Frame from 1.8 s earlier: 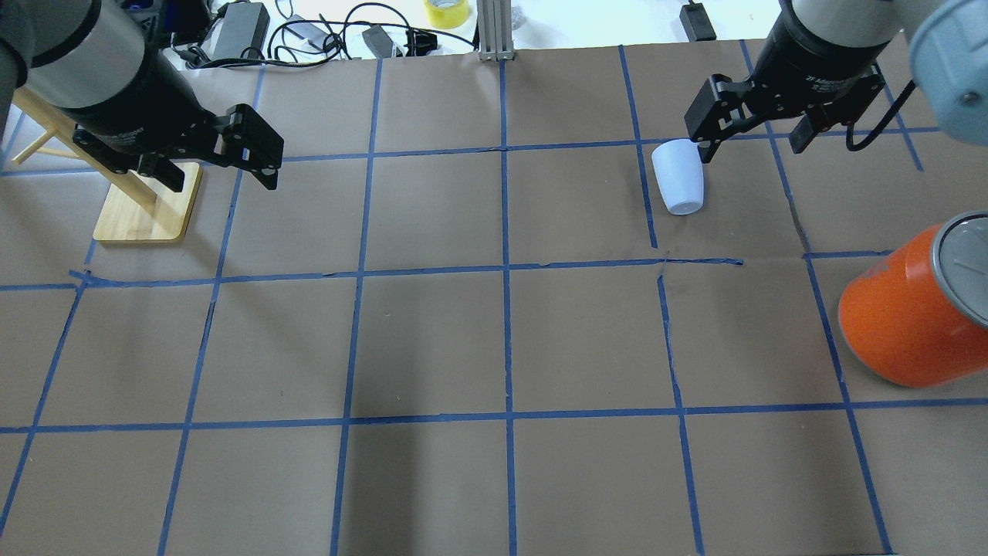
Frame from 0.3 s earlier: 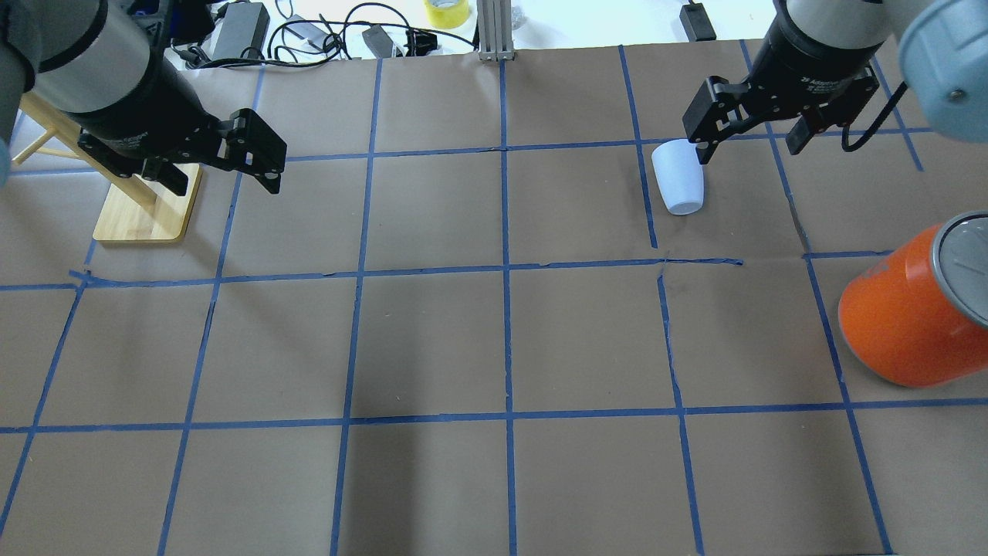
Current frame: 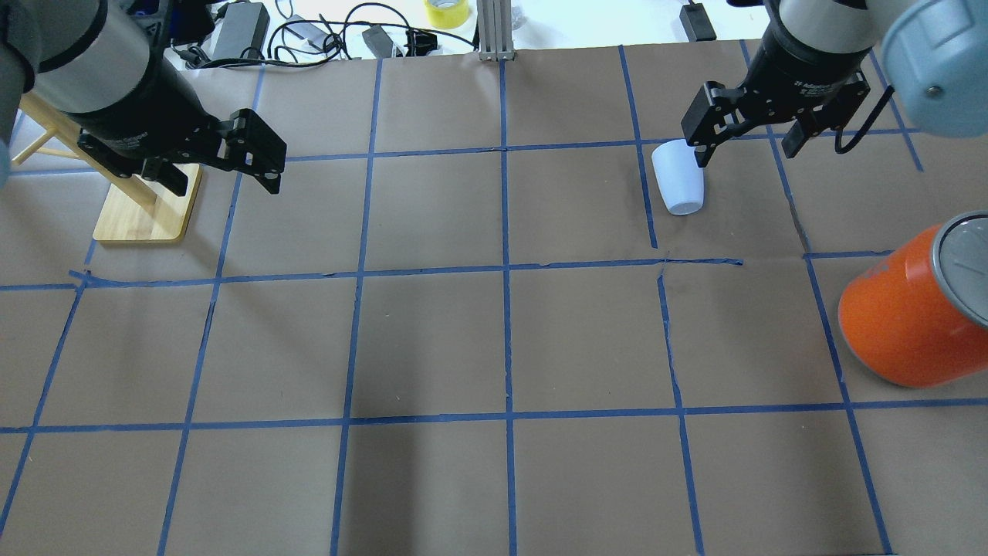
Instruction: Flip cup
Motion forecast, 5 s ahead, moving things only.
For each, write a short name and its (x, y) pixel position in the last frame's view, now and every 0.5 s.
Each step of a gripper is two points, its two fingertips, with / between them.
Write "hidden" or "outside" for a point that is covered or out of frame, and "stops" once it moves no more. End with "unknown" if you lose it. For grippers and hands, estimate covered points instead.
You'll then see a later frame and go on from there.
pale blue cup: (678, 176) (678, 176) (678, 176) (675, 176) (670, 175) (666, 173) (644, 167) (598, 156) (552, 145) (528, 156) hidden
robot's left gripper: (189, 188)/(274, 185) (189, 188)/(274, 185) (189, 188)/(274, 185) (189, 187)/(273, 184) (189, 188)/(273, 184) (189, 188)/(273, 185) (189, 188)/(273, 185) (189, 188)/(273, 185) (190, 189)/(274, 185) (190, 187)/(274, 184) (219, 189)/(297, 182)
robot's right gripper: (703, 158)/(784, 150) (676, 146)/(743, 140) (654, 160)/(712, 159) (649, 177)/(703, 182) (644, 184)/(696, 188) (643, 174)/(694, 179) (646, 159)/(688, 163) (617, 142)/(660, 146) (534, 137)/(578, 134) (500, 157)/(541, 139) (467, 192)/(490, 154)

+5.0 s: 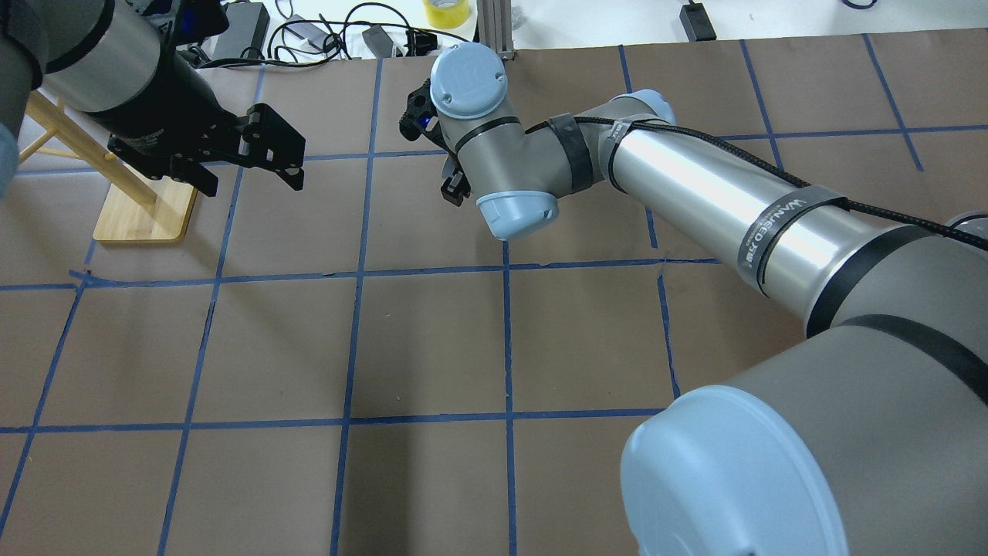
pale blue cup: hidden hidden hidden hidden (446, 232) (446, 232) (446, 232) (446, 232) (446, 232) (448, 221) (450, 209)
robot's left gripper: (218, 189)/(297, 182) (217, 197)/(294, 188) (210, 200)/(274, 178) (230, 210)/(275, 178) (266, 215)/(296, 183) (310, 214)/(327, 185) (363, 212)/(367, 187) (404, 208)/(404, 183) (419, 223)/(419, 197) (440, 223)/(440, 205) (445, 196)/(445, 195)
robot's right gripper: (467, 190)/(491, 153) (448, 230)/(449, 187) (446, 254)/(441, 213) (441, 259)/(435, 209) (436, 239)/(435, 185) (521, 169)/(546, 115) (638, 117)/(700, 92) (675, 132)/(754, 130) (682, 163)/(762, 165) (692, 158)/(774, 161) (697, 157)/(782, 160)

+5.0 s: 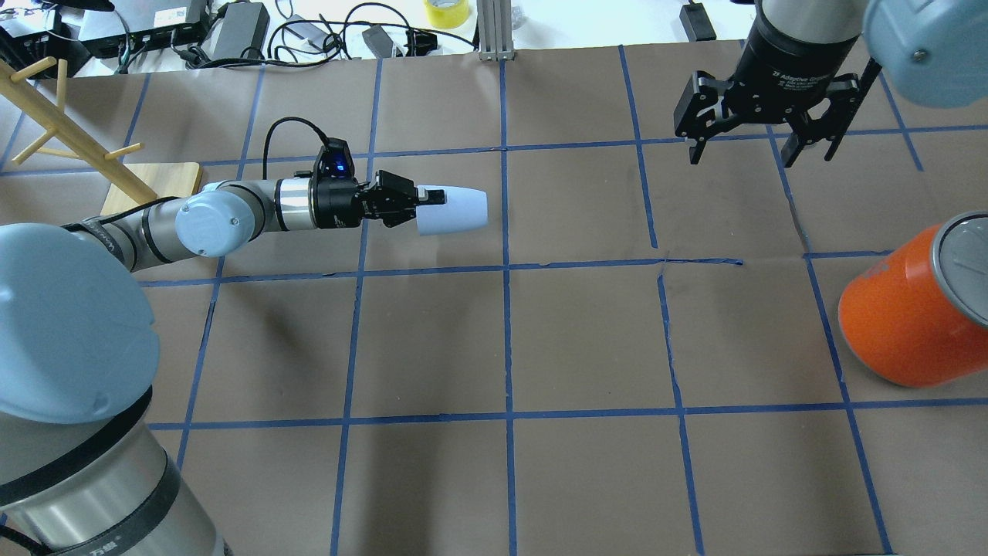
pale blue cup: (451, 210) (424, 169) (376, 138) (313, 161) (289, 177) (283, 180) (279, 186) stops
robot's left gripper: (445, 197)/(445, 196) (439, 149)/(439, 147) (382, 116)/(383, 115) (332, 152)/(334, 151) (307, 178)/(310, 179) (303, 178)/(305, 179) (301, 186)/(304, 186) (296, 189)/(298, 189) (277, 178)/(309, 185) (241, 160)/(298, 172) (217, 170)/(289, 178)

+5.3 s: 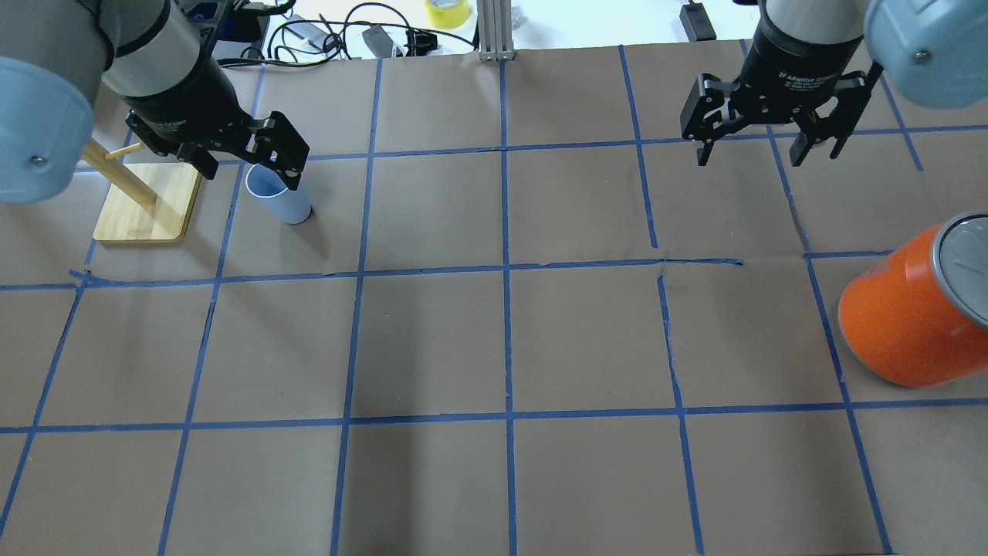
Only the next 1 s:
robot's left gripper: (217, 174)/(292, 182) (213, 191)/(292, 198) (196, 168)/(279, 172)

